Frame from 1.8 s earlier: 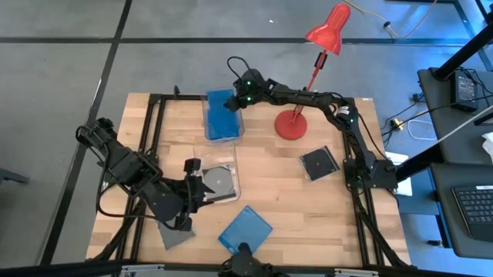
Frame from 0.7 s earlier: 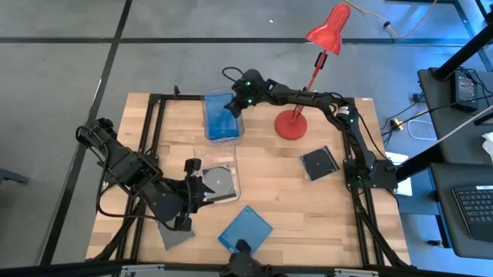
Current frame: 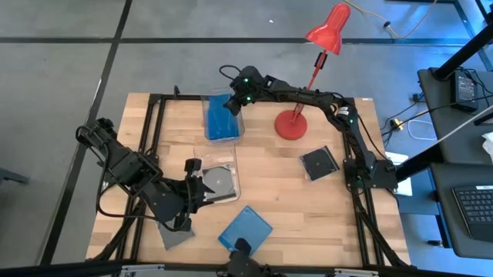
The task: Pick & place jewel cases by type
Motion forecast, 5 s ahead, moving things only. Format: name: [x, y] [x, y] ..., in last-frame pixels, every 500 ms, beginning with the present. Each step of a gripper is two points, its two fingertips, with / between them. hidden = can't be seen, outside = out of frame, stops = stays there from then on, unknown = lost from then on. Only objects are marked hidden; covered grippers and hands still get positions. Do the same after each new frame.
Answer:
robot's left gripper: [215, 194]/[214, 202] [215, 194]/[214, 202] [219, 186]/[219, 194] [234, 181]/[235, 188] [266, 180]/[267, 187] [295, 175]/[297, 180] [294, 170]/[296, 176] [293, 167]/[299, 179] [294, 172]/[298, 184] [288, 172]/[292, 184] [280, 176]/[285, 188]
robot's right gripper: [223, 106]/[227, 102] [232, 103]/[237, 97] [253, 122]/[257, 115] [273, 153]/[276, 144] [305, 150]/[312, 145] [314, 146]/[323, 143] [314, 146]/[322, 142] [317, 145]/[326, 143] [325, 138]/[332, 143] [325, 147]/[331, 153] [316, 151]/[322, 157]

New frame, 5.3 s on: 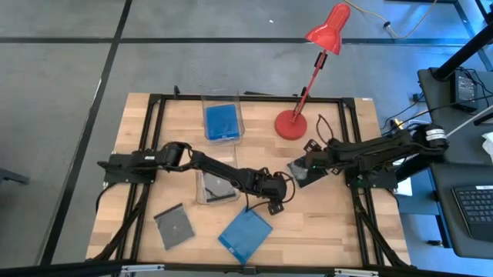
black CD jewel case: [307, 171] [297, 180] [288, 187] [287, 189] [287, 188] [288, 188] [288, 188] [288, 188] [289, 188] [290, 190] [290, 193]
robot's left gripper: [276, 187]/[281, 199] [273, 189]/[278, 201] [266, 191]/[270, 204] [263, 193]/[264, 206] [263, 192]/[264, 205] [265, 185]/[263, 198] [265, 183]/[264, 196] [274, 185]/[269, 196] stops
robot's right gripper: [312, 155]/[319, 161] [298, 167]/[305, 172] [295, 176]/[303, 181] [298, 178]/[306, 182] [299, 175]/[308, 175] [296, 193]/[302, 188] [300, 184]/[306, 182] [301, 184]/[306, 183] [301, 184]/[306, 184] [300, 185]/[304, 184] [301, 192]/[305, 190]

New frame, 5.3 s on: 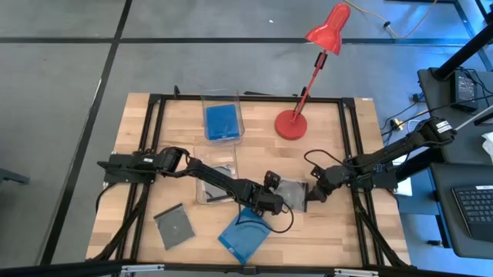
black CD jewel case: [290, 195] [291, 196] [292, 198] [294, 199] [295, 199] [296, 200] [294, 202] [294, 203] [297, 205] [297, 201] [297, 197]
robot's left gripper: [277, 185]/[272, 196] [276, 185]/[273, 197] [279, 189]/[276, 202] [281, 190]/[279, 203] [290, 187]/[289, 200] [296, 190]/[293, 203] [299, 189]/[290, 198] [300, 191]/[292, 197] [297, 200]/[294, 201] [294, 201]/[293, 202] [294, 205]/[293, 206]
robot's right gripper: [305, 200]/[307, 197] [305, 200]/[307, 196] [305, 199]/[309, 197] [306, 200]/[309, 197] [306, 200]/[309, 197] [305, 201]/[309, 198] [306, 203]/[309, 201] [306, 203]/[309, 200] [305, 201]/[308, 198] [304, 201]/[307, 198] [298, 194]/[299, 191]

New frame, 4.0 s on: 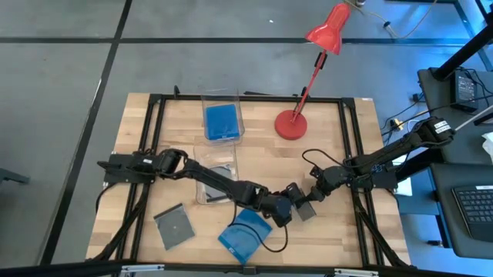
black CD jewel case: [297, 205] [297, 201] [297, 197] [293, 187] [281, 167] [268, 165] [253, 183] [263, 214] [248, 244] [228, 245] [220, 239]
robot's left gripper: [297, 200]/[294, 201] [294, 201]/[293, 202] [294, 205]/[293, 206] [291, 200]/[290, 201] [285, 177]/[285, 178] [264, 163]/[264, 165] [239, 181]/[239, 183] [256, 213]/[255, 215] [252, 237]/[250, 238] [228, 226]/[225, 226] [212, 217]/[209, 217]
robot's right gripper: [305, 201]/[308, 198] [304, 201]/[307, 198] [298, 194]/[299, 191] [300, 169]/[298, 165] [314, 155]/[310, 149] [307, 158]/[305, 152] [304, 161]/[303, 155] [303, 173]/[299, 167] [295, 189]/[288, 183] [264, 211]/[257, 204] [256, 200]/[248, 192]

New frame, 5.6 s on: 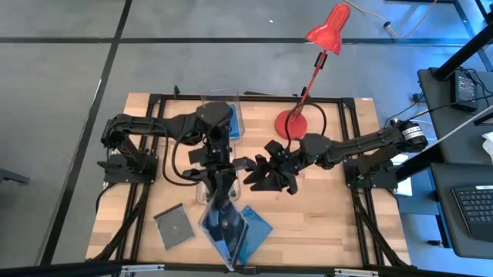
black CD jewel case: [224, 230] [216, 230] [209, 232] [208, 223] [214, 210] [217, 206] [220, 208] [221, 206] [222, 202] [222, 198] [221, 192]
robot's left gripper: [218, 208]/[216, 208] [212, 208]/[210, 208] [206, 209]/[203, 209] [205, 196]/[203, 196] [208, 190]/[206, 191] [213, 186]/[211, 187] [216, 187]/[214, 187] [221, 187]/[216, 188] [236, 174]/[221, 179] [236, 162]/[220, 166] [234, 121]/[219, 127]
robot's right gripper: [250, 189]/[244, 184] [239, 192]/[232, 188] [240, 204]/[232, 199] [238, 207]/[232, 202] [236, 200]/[229, 198] [238, 206]/[231, 203] [237, 207]/[235, 206] [238, 207]/[236, 206] [240, 208]/[238, 207] stops

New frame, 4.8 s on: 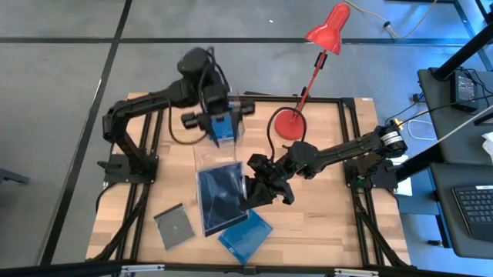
black CD jewel case: [223, 198] [219, 184] [222, 162] [222, 169] [223, 175] [224, 181] stops
robot's left gripper: [234, 145]/[218, 149] [233, 101]/[219, 109] [229, 125]/[222, 135] [230, 145]/[228, 157] [232, 163]/[229, 176] [229, 173]/[227, 185] [226, 175]/[225, 189] [232, 184]/[231, 197] [231, 211]/[230, 224] [225, 231]/[225, 243] [225, 231]/[225, 243]
robot's right gripper: [240, 209]/[239, 209] [232, 206]/[232, 206] [235, 175]/[235, 174] [231, 182]/[232, 182] [229, 186]/[229, 185] [229, 189]/[231, 187] [234, 193]/[236, 191] [241, 183]/[243, 179] [267, 187]/[268, 182] [271, 203]/[273, 198] [268, 214]/[271, 211]

